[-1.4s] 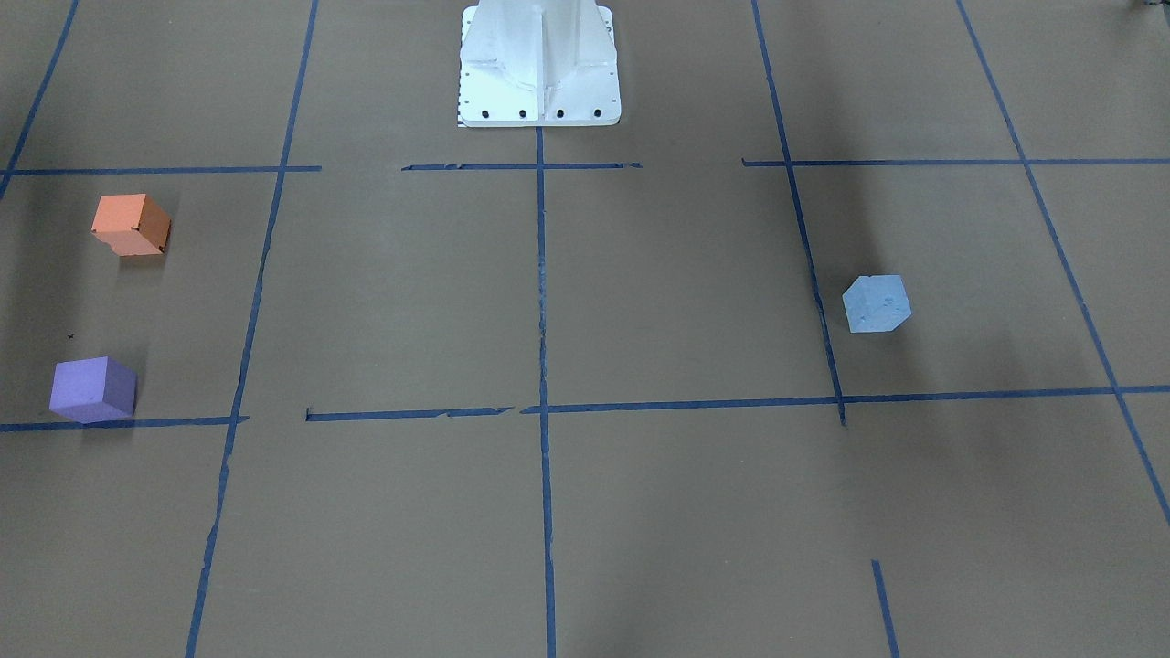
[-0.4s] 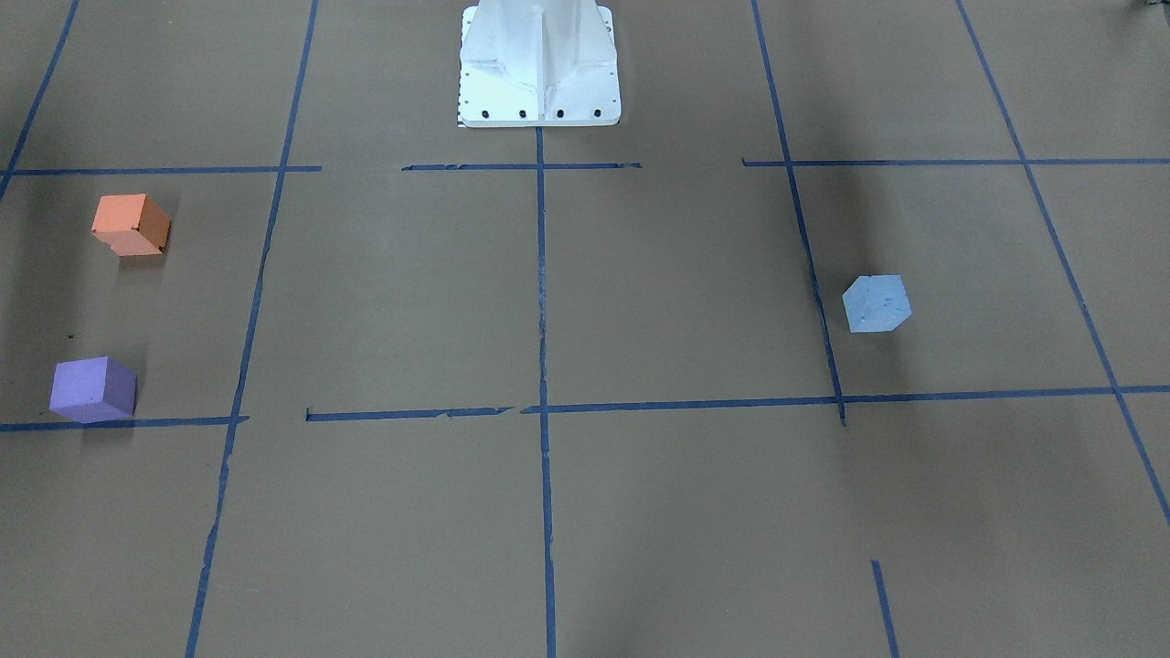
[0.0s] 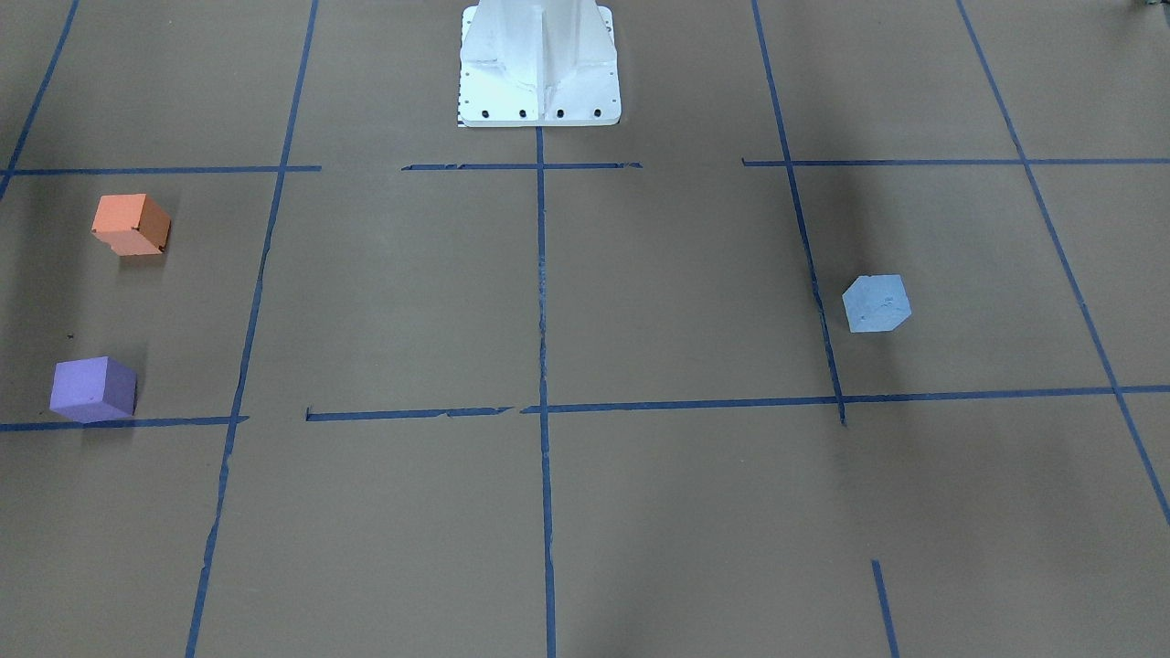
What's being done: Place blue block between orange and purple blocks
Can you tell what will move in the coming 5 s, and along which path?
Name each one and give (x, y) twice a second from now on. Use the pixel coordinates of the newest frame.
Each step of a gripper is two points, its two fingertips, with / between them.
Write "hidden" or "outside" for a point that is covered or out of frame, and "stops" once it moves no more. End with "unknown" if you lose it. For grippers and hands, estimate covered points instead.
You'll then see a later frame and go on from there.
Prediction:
light blue block: (876, 303) (876, 303) (876, 303) (876, 303) (843, 300) (730, 290) (637, 286) (560, 288) (547, 291) stops
robot's left gripper: outside/(1135, 281) (1014, 300)/(954, 289) (918, 307)/(860, 302) (895, 314)/(837, 310) (876, 314)/(834, 312) (776, 300)/(735, 300) (605, 284)/(566, 286) (566, 293)/(520, 293) (589, 286)/(524, 285) (727, 264)/(654, 255) (990, 284)/(910, 263)

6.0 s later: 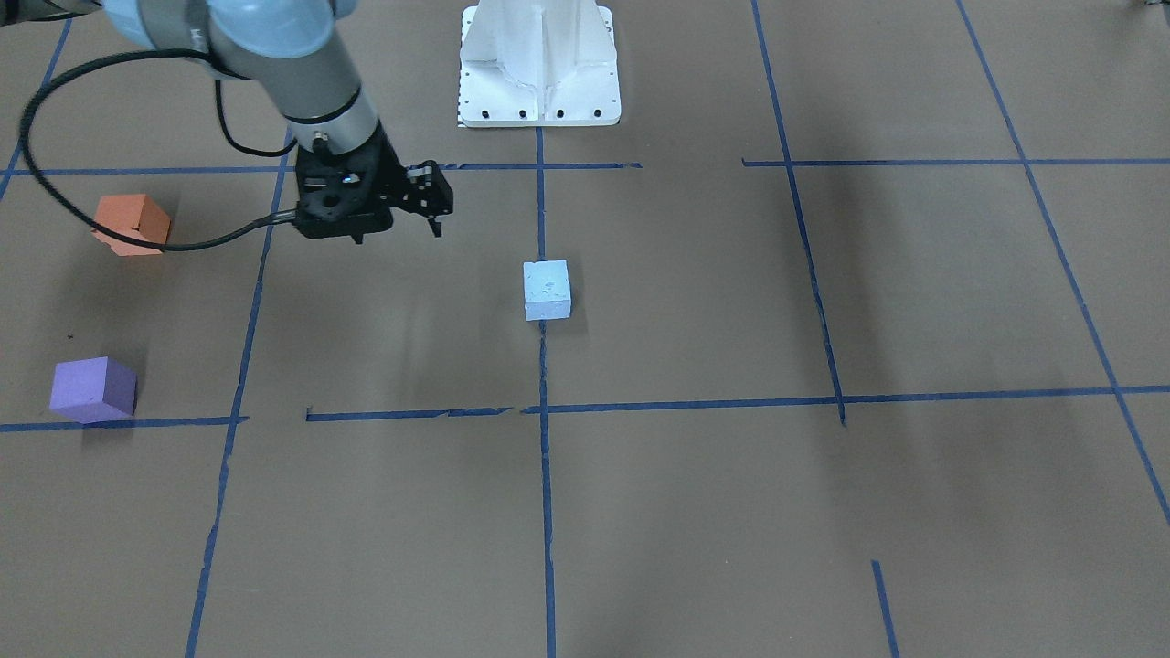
light blue block: (547, 291) (547, 291) (545, 291) (543, 292) (541, 292) (482, 302) (346, 297) (197, 290) (95, 288) (108, 298) (110, 300)
robot's right gripper: (438, 236)/(367, 242) (566, 264)/(497, 266) (575, 277)/(510, 277) (572, 291)/(510, 291) (561, 303)/(517, 303) (446, 312)/(402, 314) (219, 306)/(170, 310) (131, 286)/(85, 290) (125, 292)/(80, 295) (137, 289)/(69, 295) (8, 252)/outside

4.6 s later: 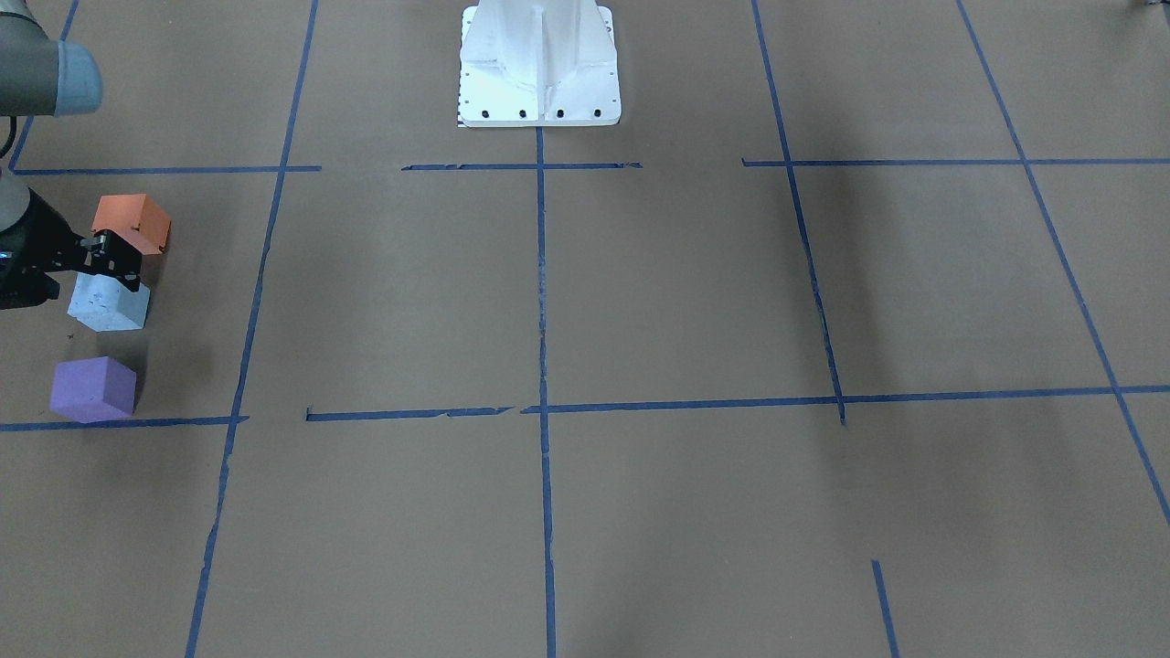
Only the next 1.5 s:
robot's right gripper: (133, 286)/(62, 292) outside outside outside

